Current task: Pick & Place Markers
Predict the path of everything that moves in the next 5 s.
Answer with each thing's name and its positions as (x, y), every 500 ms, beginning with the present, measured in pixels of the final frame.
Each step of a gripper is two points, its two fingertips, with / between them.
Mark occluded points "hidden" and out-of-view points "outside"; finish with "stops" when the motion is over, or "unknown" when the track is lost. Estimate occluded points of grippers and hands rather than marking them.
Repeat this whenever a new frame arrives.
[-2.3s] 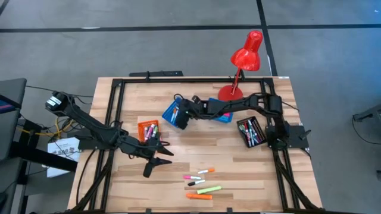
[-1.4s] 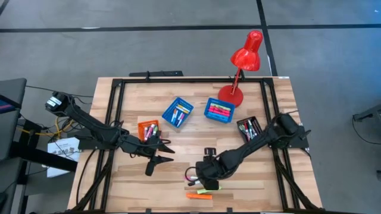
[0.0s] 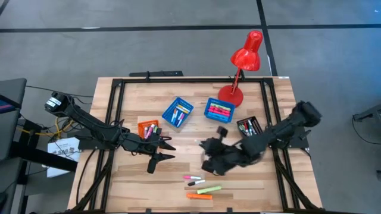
white marker with orange cap: hidden (187, 147) (182, 144) (173, 146) (171, 146) (171, 143) (171, 137) hidden hidden (182, 114) (182, 114)
robot's left gripper: (176, 150)/(175, 157) (177, 146)/(176, 153) (177, 146)/(176, 152) (177, 146)/(176, 152) (177, 148)/(177, 150) (176, 145)/(176, 147) (176, 140)/(177, 142) (177, 114)/(178, 115) (177, 116)/(179, 120) (179, 130)/(180, 135) (175, 136)/(176, 142)
robot's right gripper: (200, 145)/(200, 144) (188, 150)/(189, 148) (179, 144)/(179, 142) (169, 146)/(169, 144) (168, 146)/(168, 144) (168, 151)/(169, 142) (176, 149)/(178, 138) (187, 151)/(191, 142) (191, 168)/(193, 158) (191, 178)/(192, 167) (192, 181)/(192, 171)

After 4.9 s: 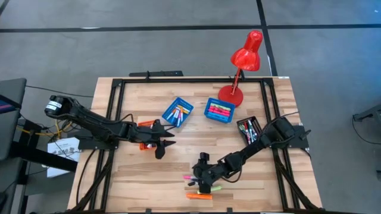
white marker with pink cap: (192, 177) (192, 176) (188, 160) (183, 123) (180, 112) (176, 117) stops
white marker with black cap: (196, 182) (200, 188) (201, 188) (201, 188) (201, 188) (201, 188) (201, 188) (201, 188) hidden (189, 206) (191, 210)
robot's left gripper: (175, 137)/(176, 142) (175, 136)/(176, 142) (175, 136)/(176, 142) (176, 136)/(177, 141) (176, 136)/(177, 141) (176, 141)/(176, 147) (187, 171)/(185, 178) (194, 181)/(192, 188) (198, 184)/(197, 191) (198, 183)/(197, 189) (194, 176)/(193, 182)
robot's right gripper: (192, 180)/(192, 169) (192, 177)/(192, 170) (189, 166)/(189, 165) (180, 113)/(181, 112) (178, 111)/(180, 108) (186, 132)/(189, 125) (213, 180)/(212, 172) (212, 204)/(211, 200) (211, 206)/(211, 206) (208, 201)/(208, 201) (207, 198)/(207, 198)

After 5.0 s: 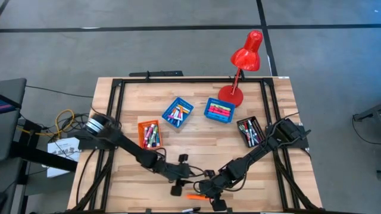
white marker with black cap: (191, 210) (191, 210) (191, 210) (190, 209) (187, 204) (184, 199) (182, 196) (181, 184) (177, 156) (173, 128) (172, 118)
orange highlighter: (199, 197) (199, 197) (199, 197) (200, 192) (207, 169) (214, 146) (219, 130) (219, 127) (219, 129) stops
light green highlighter: hidden hidden (209, 190) (210, 186) (217, 165) (224, 145) (228, 131) stops
robot's left gripper: (196, 175)/(194, 182) (185, 191)/(183, 198) (187, 190)/(184, 197) (187, 190)/(184, 196) (188, 188)/(186, 195) (182, 188)/(180, 194) (183, 191)/(181, 198) (185, 190)/(183, 196) (187, 174)/(186, 176) (175, 126)/(175, 128) (174, 111)/(175, 114)
robot's right gripper: (206, 198)/(206, 198) (203, 208)/(203, 208) outside (199, 211)/(199, 211) (189, 189)/(189, 189) (191, 181)/(191, 181) (195, 160)/(195, 160) (197, 159)/(197, 159) stops

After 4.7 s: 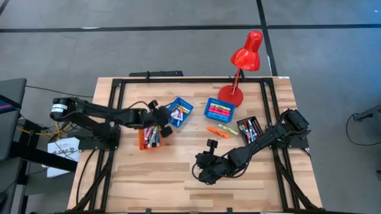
orange highlighter: (218, 132) (218, 131) (218, 130) hidden hidden hidden hidden (218, 110) hidden hidden hidden
light green highlighter: (228, 130) (228, 130) (228, 131) hidden hidden hidden hidden (228, 131) (228, 131) (228, 146) (228, 164)
blue basket of highlighters: (219, 111) (219, 111) (219, 111) (219, 111) (219, 111) (219, 111) (219, 111) (219, 111) (219, 111) (221, 116) (222, 122)
robot's left gripper: (170, 115)/(171, 117) (174, 111)/(175, 115) (178, 120)/(179, 125) (178, 144)/(178, 149) (177, 150)/(176, 155) stops
robot's right gripper: (196, 156)/(196, 156) (197, 157)/(197, 157) (203, 142)/(204, 138) (214, 134)/(218, 130) (215, 136)/(218, 132) (213, 136)/(214, 133) (210, 133)/(212, 131) (215, 109)/(216, 108) (218, 109)/(222, 106) (231, 129)/(235, 123) (231, 141)/(234, 135)

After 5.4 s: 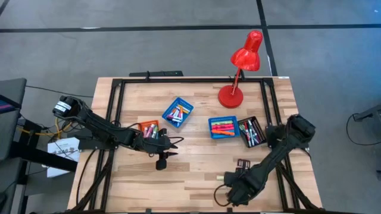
light green highlighter: (229, 178) (227, 186) hidden hidden hidden hidden (224, 125) stops
robot's left gripper: (178, 148)/(178, 153) (178, 148)/(178, 153) (178, 148)/(178, 153) (178, 148)/(178, 153) (178, 148)/(178, 153) (179, 148)/(178, 153) (166, 138)/(166, 142) (146, 123)/(147, 127) (139, 116)/(139, 119) (145, 122)/(146, 126) (146, 124)/(146, 128)
robot's right gripper: (235, 183)/(236, 175) (229, 188)/(230, 179) (228, 182)/(229, 175) (220, 170)/(221, 168) (222, 129)/(224, 127) (222, 131)/(225, 124) (222, 135)/(225, 125) (233, 130)/(234, 120) (243, 128)/(242, 119) (240, 130)/(240, 121) (238, 122)/(240, 113)

